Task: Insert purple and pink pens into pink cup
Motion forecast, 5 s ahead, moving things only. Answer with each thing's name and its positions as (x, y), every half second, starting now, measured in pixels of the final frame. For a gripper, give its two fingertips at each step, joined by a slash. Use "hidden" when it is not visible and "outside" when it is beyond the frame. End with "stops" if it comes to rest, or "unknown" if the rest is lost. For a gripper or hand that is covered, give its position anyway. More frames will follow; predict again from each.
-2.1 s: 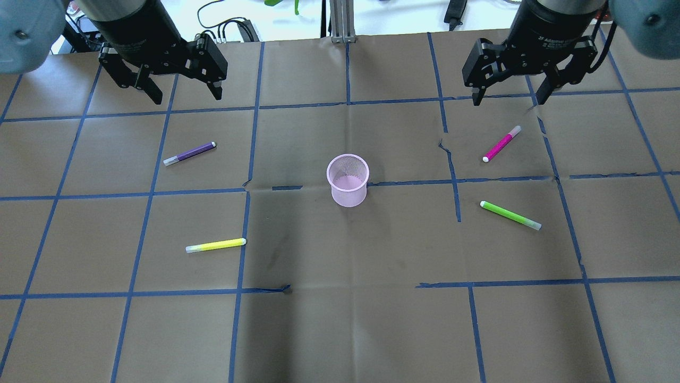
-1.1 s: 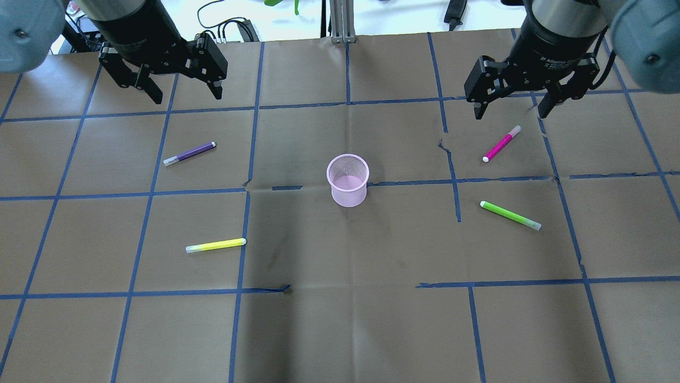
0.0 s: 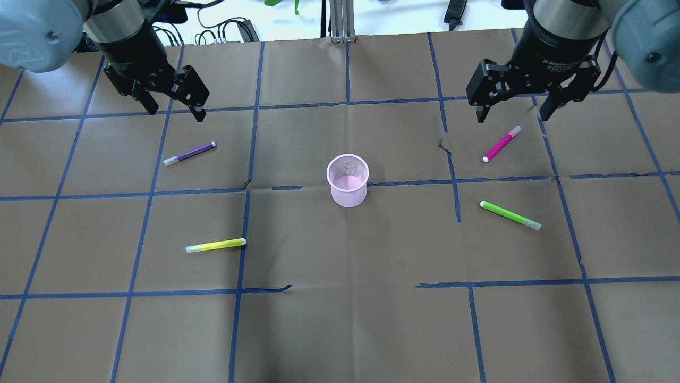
robot's left gripper: (158, 113)/(202, 118) (159, 109)/(191, 126) (157, 114)/(180, 138) (187, 121)/(197, 147) (211, 120)/(215, 147) (208, 122)/(208, 151) (209, 127)/(208, 156) (207, 130)/(209, 158) (206, 133)/(208, 159) (207, 143)/(208, 150) (207, 140)/(207, 145)
robot's right gripper: (482, 118)/(539, 117) (505, 114)/(562, 110) (539, 101)/(587, 86) (542, 105)/(568, 73) (561, 132)/(555, 94) (555, 158)/(536, 123) (561, 157)/(539, 122) (566, 152)/(544, 120) (545, 144)/(521, 115) (528, 147)/(504, 120) (525, 152)/(502, 126)

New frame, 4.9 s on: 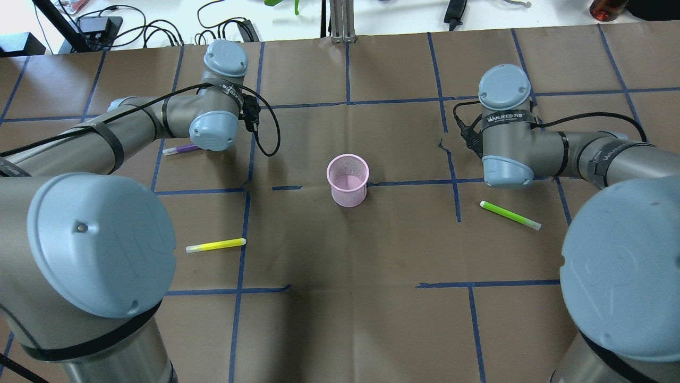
purple pen: (189, 148) (207, 132) (224, 116) (256, 108) (285, 105) (330, 121) (351, 149) (351, 170) stops
pink pen: hidden hidden hidden hidden hidden hidden (514, 126) hidden (540, 114) (534, 118) (518, 126)
robot's left gripper: (207, 142)/(208, 148) (214, 126)/(215, 132) (239, 102)/(242, 108) (264, 88)/(269, 93) (312, 88)/(319, 91) (342, 105)/(349, 109) (352, 126)/(358, 130) (357, 149)/(363, 153) (350, 157)/(357, 161) (336, 141)/(362, 156) (322, 104)/(357, 120)
robot's right gripper: (526, 152)/(503, 125) (516, 154)/(493, 128) (511, 158)/(491, 134) (510, 154)/(495, 138) (506, 148)/(501, 143) (507, 145)/(503, 140) (517, 129)/(512, 124) (535, 115)/(530, 109) (531, 121)/(529, 113) (528, 123)/(529, 115) (515, 130)/(516, 122)

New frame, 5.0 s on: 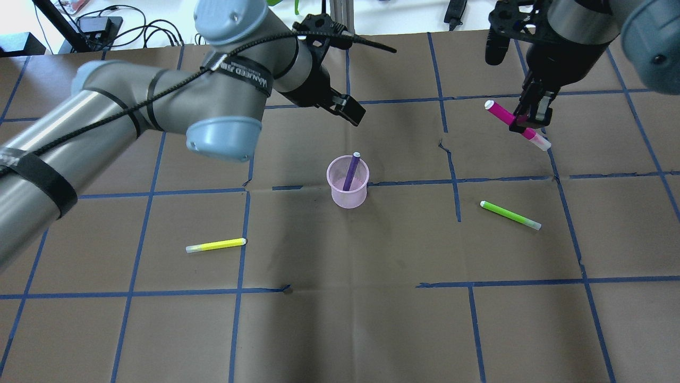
pink pen: (518, 126) (502, 129) (494, 128) (467, 127) (407, 128) (366, 125) (357, 137) (345, 158) (345, 166) (343, 179) (342, 180)
robot's left gripper: (322, 104)/(357, 120) (261, 93)/(302, 106) (191, 102)/(242, 105) (156, 118)/(208, 114) stops
robot's right gripper: (515, 130)/(516, 122) (500, 134)/(501, 126) (488, 134)/(489, 126) (435, 127)/(437, 120) (380, 131)/(383, 125) (362, 126)/(366, 121) (342, 126)/(346, 120) (342, 156)/(347, 151) (344, 160)/(348, 154) (340, 165)/(359, 143) (340, 140)/(366, 118)

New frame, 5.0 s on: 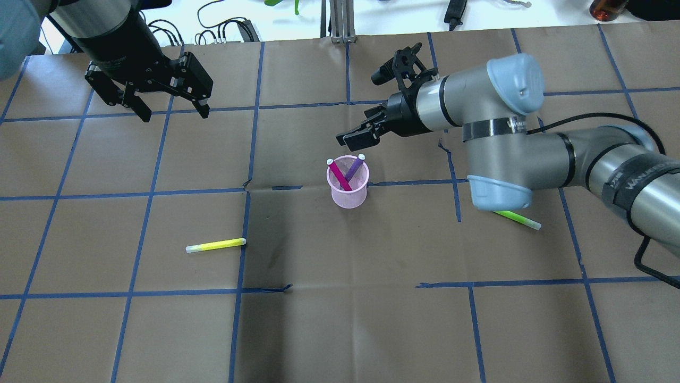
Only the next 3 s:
robot's left gripper: (153, 119)/(205, 114) (153, 119)/(206, 114) (153, 119)/(205, 114) (152, 118)/(204, 113) (152, 117)/(204, 113) (153, 114)/(205, 109) (166, 113)/(217, 110)
robot's right gripper: (340, 140)/(366, 118) (366, 134)/(396, 116) (417, 124)/(459, 119) (467, 114)/(520, 122) (476, 112)/(538, 118) (478, 95)/(541, 100) (470, 84)/(531, 89)

